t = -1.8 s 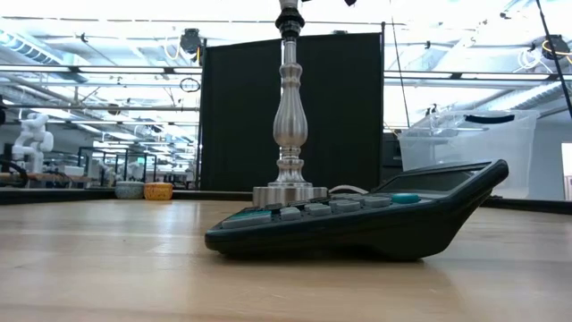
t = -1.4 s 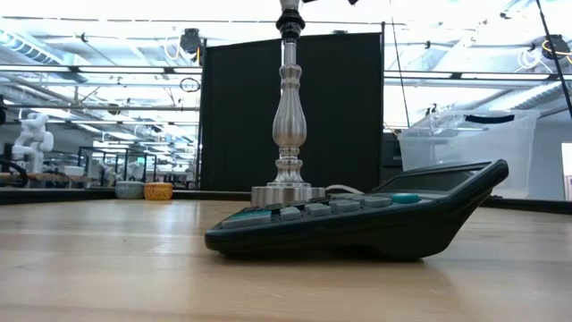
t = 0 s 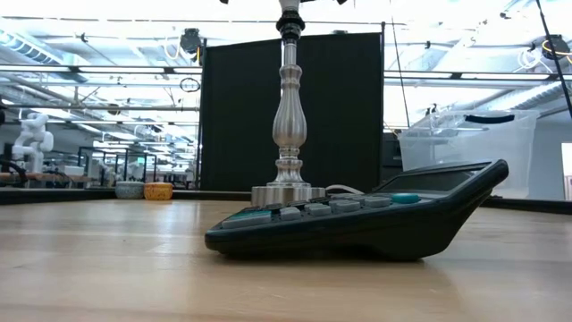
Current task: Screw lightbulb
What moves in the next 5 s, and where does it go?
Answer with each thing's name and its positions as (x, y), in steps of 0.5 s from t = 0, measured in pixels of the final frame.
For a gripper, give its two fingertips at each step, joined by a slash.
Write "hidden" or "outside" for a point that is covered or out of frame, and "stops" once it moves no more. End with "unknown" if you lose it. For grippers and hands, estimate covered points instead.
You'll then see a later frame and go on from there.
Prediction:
silver table lamp: (290, 118) (289, 118) (287, 118) (286, 118) (285, 118) (284, 115) (279, 110) (274, 109) (258, 112) stops
robot's left gripper: outside outside outside outside (282, 3)/outside outside outside outside outside stops
robot's right gripper: outside outside outside outside outside outside outside outside outside (273, 21)/(278, 42) (257, 54)/(269, 68)

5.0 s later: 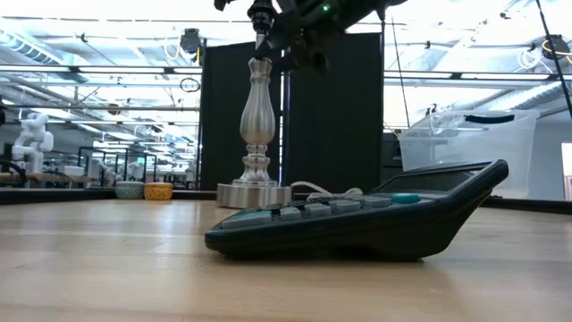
robot's right gripper: (257, 54)/(269, 68) (255, 42)/(260, 48) stops

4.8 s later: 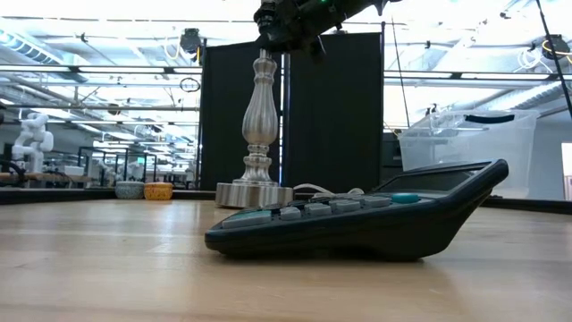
robot's left gripper: outside outside outside outside outside outside outside outside outside (252, 63)/(274, 53) (259, 78)/(281, 67)

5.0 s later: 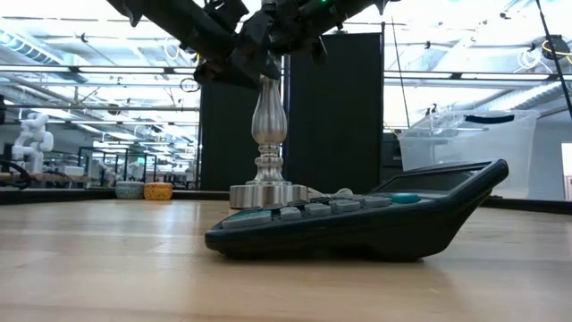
robot's left gripper: (259, 78)/(281, 67) (272, 86)/(284, 78) (277, 90)/(285, 84) (276, 91)/(284, 86) (275, 92)/(283, 87) (275, 92)/(283, 87) (275, 92)/(284, 87) (276, 92)/(284, 87) (278, 93)/(286, 88) (284, 89)/(290, 84) (290, 84)/(294, 77)
robot's right gripper: (258, 48)/(262, 52) (257, 47)/(261, 51) (256, 47)/(261, 52) (271, 28)/(279, 39) outside outside outside outside outside outside outside

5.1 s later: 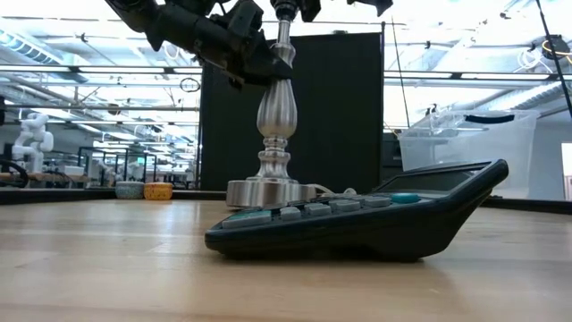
silver table lamp: (277, 107) (278, 99) (273, 97) (277, 99) (272, 112) (267, 117) stops
white lightbulb: hidden hidden hidden hidden hidden (292, 7) (334, 35) (350, 87) (331, 142) (352, 184) (365, 181)
robot's left gripper: (291, 83)/(295, 75) (298, 65)/(298, 53) (297, 61)/(295, 48) (297, 65)/(295, 53) (284, 92)/(290, 88) (274, 101)/(281, 98) (275, 102)/(282, 99) (275, 102)/(282, 98) (276, 100)/(283, 97) (272, 103)/(280, 100) (272, 103)/(280, 100)
robot's right gripper: outside outside outside outside outside outside (324, 8)/(328, 30) (341, 77)/(351, 92) (312, 134)/(325, 141) (339, 185)/(355, 190) (349, 176)/(368, 186)

